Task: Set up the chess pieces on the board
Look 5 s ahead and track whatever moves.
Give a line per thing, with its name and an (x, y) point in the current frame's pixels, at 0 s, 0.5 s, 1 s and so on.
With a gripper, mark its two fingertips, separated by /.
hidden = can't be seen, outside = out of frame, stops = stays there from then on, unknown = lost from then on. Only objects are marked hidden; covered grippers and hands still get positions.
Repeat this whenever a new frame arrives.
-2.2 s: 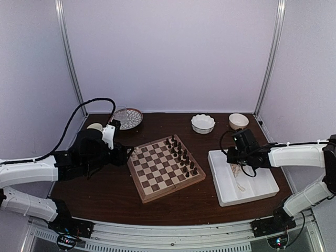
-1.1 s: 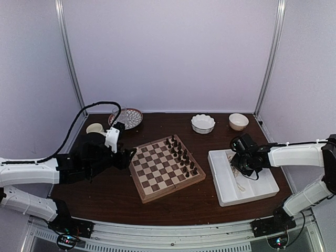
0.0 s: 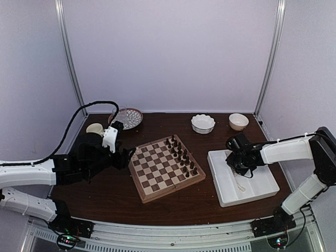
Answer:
white chess pawn: hidden hidden hidden (188, 164) (169, 175) (166, 178) (164, 180) (163, 183) (163, 182) (164, 175) (162, 172)
robot's left gripper: (122, 143)/(135, 149) (123, 145)/(136, 151) (135, 148)/(146, 158) (145, 157)/(154, 176) (162, 173)/(164, 193) (164, 175)/(165, 192) (164, 176)/(165, 192) (165, 180)/(165, 188) (165, 181)/(165, 185) (162, 172)/(163, 176) (162, 171)/(163, 175)
robot's right gripper: (231, 164)/(233, 166) (235, 157)/(237, 158) (214, 158)/(216, 158) (187, 164)/(188, 163) (169, 178)/(170, 177) (166, 182)/(166, 181) (166, 184)/(166, 183) (165, 185)/(165, 184) (165, 186)/(165, 183) (166, 181)/(168, 175) (165, 173)/(166, 170)

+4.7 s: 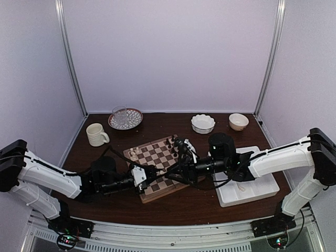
robot's left gripper: (162, 171)/(163, 175) (162, 170)/(163, 174) (161, 170)/(163, 175) (145, 147)/(159, 170) (112, 136)/(133, 146) (109, 137)/(131, 146) (110, 139)/(132, 148) (116, 137)/(137, 147) (147, 152)/(162, 164) (161, 169)/(170, 177) (163, 174)/(169, 180)
robot's right gripper: (165, 176)/(167, 171) (164, 175)/(166, 171) (165, 174)/(165, 174) (165, 166)/(166, 165) (163, 173)/(164, 172) (169, 176)/(170, 175) (167, 179)/(172, 172) (169, 171)/(177, 162) (200, 154)/(210, 150) (208, 142)/(219, 140) (208, 141)/(219, 139)

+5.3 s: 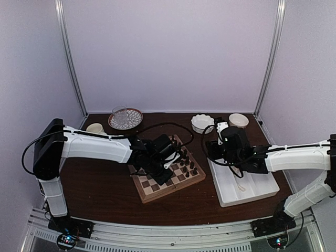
robot's left gripper: (164, 176)/(168, 180) (165, 176)/(169, 180) (167, 176)/(170, 179) (167, 176)/(168, 177) (158, 168)/(160, 169) (147, 159)/(148, 160) (142, 155)/(144, 156) stops

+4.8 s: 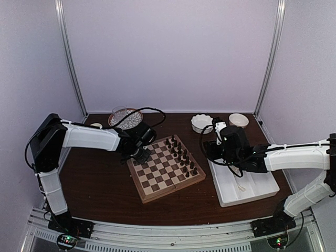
tall white chess piece: hidden hidden hidden hidden hidden hidden (236, 165) (236, 165) (236, 165) (234, 165) (228, 163)
robot's left gripper: (140, 153)/(142, 154) (140, 153)/(141, 154) (138, 153)/(142, 155) (139, 153)/(142, 155) (137, 146)/(143, 150) (138, 149)/(145, 155) (129, 141)/(140, 148) (128, 142)/(140, 149) (128, 142)/(140, 149) (129, 143)/(141, 150) (142, 149)/(151, 158)
robot's right gripper: (204, 144)/(215, 142) (204, 144)/(215, 142) (204, 144)/(215, 142) (204, 144)/(215, 142) (204, 144)/(215, 142) (220, 139)/(228, 139) (234, 157)/(240, 157) (237, 163)/(241, 164) (235, 167)/(238, 168) (238, 160)/(240, 160) (225, 155)/(227, 155)

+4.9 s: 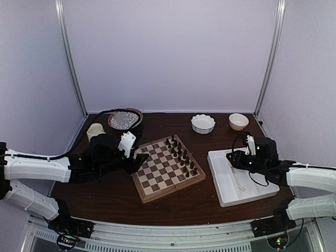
tall white chess piece: (230, 163) (216, 160) hidden hidden hidden (166, 163) (164, 167) (165, 170) (165, 170) (172, 161) (166, 157)
robot's left gripper: (139, 147)/(148, 156) (155, 159)/(161, 169) (158, 160)/(164, 171) (163, 165)/(168, 173) (165, 167)/(166, 170) (167, 167)/(169, 170) (163, 173)/(164, 176) (164, 172)/(165, 176) (164, 173)/(165, 177) (158, 167)/(162, 178) (148, 161)/(156, 182)
robot's right gripper: (227, 156)/(229, 156) (206, 154)/(208, 153) (171, 152)/(172, 150) (160, 159)/(161, 158) (158, 162)/(159, 161) (163, 157)/(170, 151) (167, 160)/(174, 154) (164, 170)/(168, 165) (164, 167)/(167, 165) (175, 156)/(177, 156) (169, 151)/(170, 152)

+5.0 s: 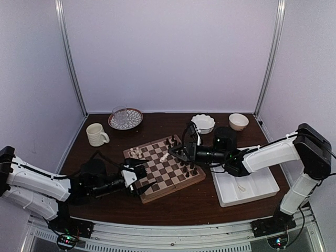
tall white chess piece: (165, 156) (153, 169) (153, 165) (153, 164) (152, 165) (152, 164) (148, 156) (134, 145) (132, 155) (136, 161) (140, 166)
robot's left gripper: (148, 161)/(156, 181) (147, 155)/(156, 174) (149, 159)/(156, 176) (150, 162)/(154, 171) (149, 160)/(153, 170) (150, 163)/(152, 167) (145, 157)/(147, 161) (130, 148)/(133, 151) (127, 160)/(130, 163) (138, 166)/(140, 168) (139, 170)/(141, 172)
robot's right gripper: (168, 152)/(169, 152) (157, 162)/(158, 164) (157, 158)/(158, 160) (157, 158)/(158, 160) (157, 160)/(157, 162) (157, 158)/(157, 160) (183, 141)/(187, 146) (207, 133)/(217, 134) (212, 136)/(223, 136) stops

